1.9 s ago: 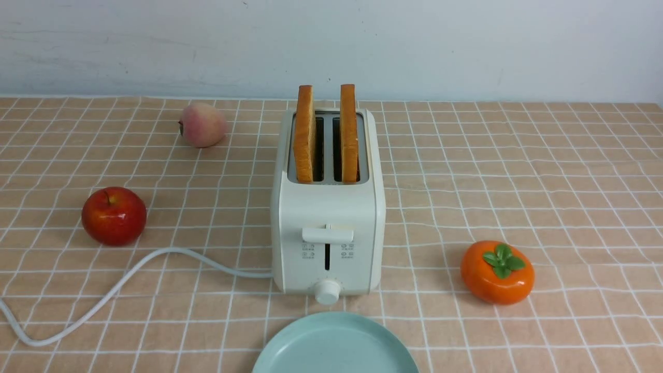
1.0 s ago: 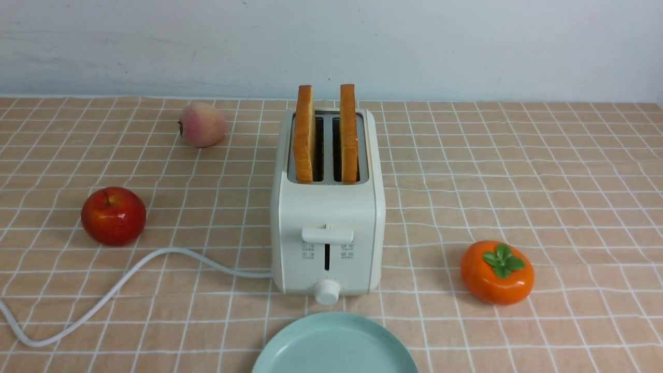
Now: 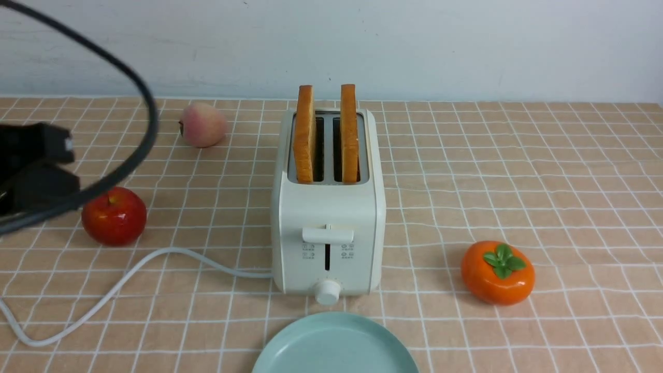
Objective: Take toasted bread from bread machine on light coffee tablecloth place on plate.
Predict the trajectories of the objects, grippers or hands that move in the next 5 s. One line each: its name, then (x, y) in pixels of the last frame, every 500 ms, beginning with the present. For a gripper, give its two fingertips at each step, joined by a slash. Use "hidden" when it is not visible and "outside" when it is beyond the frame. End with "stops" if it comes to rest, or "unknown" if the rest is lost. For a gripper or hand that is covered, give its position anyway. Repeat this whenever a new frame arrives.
toasted bread slice: (305, 138) (305, 138) (305, 138) (308, 138) (302, 123) (281, 213) (335, 322) (339, 351) (326, 360) (318, 365) (318, 365)
robot's left gripper: (71, 189)/(71, 189) (226, 123)/(226, 123) (311, 114)/(340, 112) (299, 124)/(338, 128) (299, 137)/(306, 138) (235, 144)/(245, 145) (311, 352)/(319, 352) (308, 360)/(335, 363) (189, 301)/(203, 305) (91, 242)/(91, 242) outside
robot's right gripper: outside outside outside outside outside outside (645, 369)/(657, 370) (645, 368)/(657, 370) outside (519, 253)/(530, 253) (360, 142)/(404, 141)

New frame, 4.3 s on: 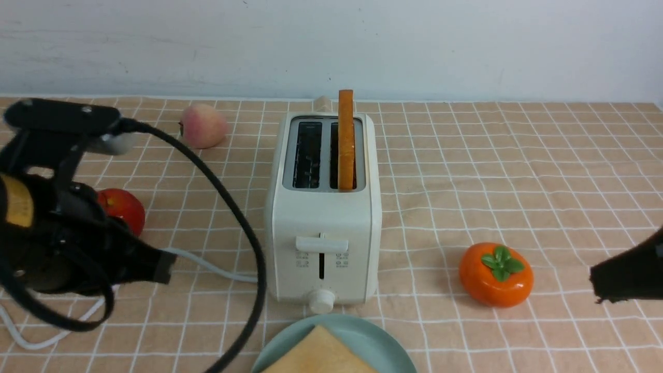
toasted bread slice: (346, 143) (349, 140) (352, 137) (390, 109) (399, 182) (318, 350) (327, 360) (333, 365) stops
robot's left gripper: (142, 264)/(142, 264) (6, 263)/(6, 263) outside outside outside outside outside outside (3, 244)/(3, 244) (1, 216)/(1, 216) (1, 213)/(1, 213)
robot's right gripper: (600, 283)/(612, 284) (416, 170)/(442, 170) (322, 144)/(371, 141) (375, 54)/(386, 52) (401, 221)/(412, 219) outside outside (489, 274)/(514, 270) outside outside outside

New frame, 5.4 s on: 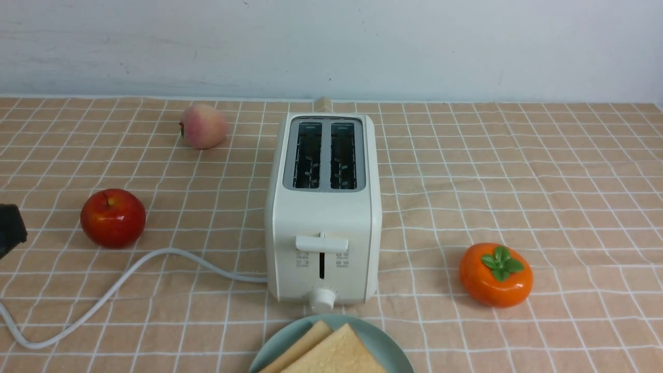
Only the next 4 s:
robot's left gripper: (10, 215)/(11, 216) outside outside stops

